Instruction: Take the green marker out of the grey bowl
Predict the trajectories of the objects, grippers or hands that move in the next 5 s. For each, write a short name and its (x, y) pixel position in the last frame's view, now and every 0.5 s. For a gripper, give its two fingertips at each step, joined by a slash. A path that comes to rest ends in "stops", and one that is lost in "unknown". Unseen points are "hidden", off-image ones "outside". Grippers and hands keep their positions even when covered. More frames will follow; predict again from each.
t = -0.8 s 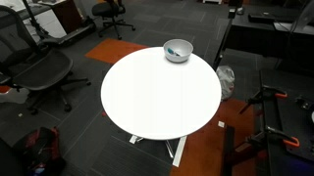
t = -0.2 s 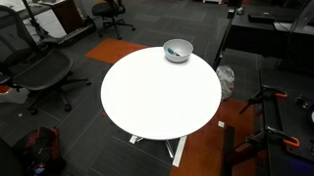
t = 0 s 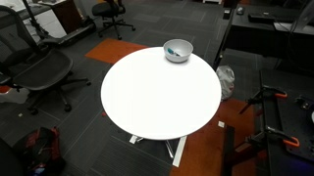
green marker: (175, 54) (175, 54) (175, 54) (175, 54) (175, 54) (175, 54) (175, 54) (175, 54) (177, 54) (176, 49) (174, 38)
gripper: (232, 8)/(226, 18) (215, 14)/(208, 23) (202, 23)/(193, 31) (194, 31)/(184, 38) (189, 38)/(179, 45) (186, 42)/(175, 48) (184, 45)/(173, 51) (182, 48)/(173, 54) (178, 51)/(175, 54) (175, 49)/(173, 50) (172, 37)/(170, 38)

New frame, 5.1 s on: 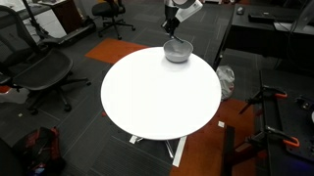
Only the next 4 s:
green marker: (174, 37) (168, 38) (159, 56) (149, 72) (150, 77) (148, 81) (144, 78) (140, 70) (139, 66)
gripper: (172, 35)/(170, 37) (165, 36)/(163, 39) (154, 55)/(154, 58) (144, 73)/(145, 76) (146, 82)/(148, 84) (146, 82)/(151, 84) (141, 78)/(154, 84) (138, 68)/(152, 76) (132, 48)/(146, 57)

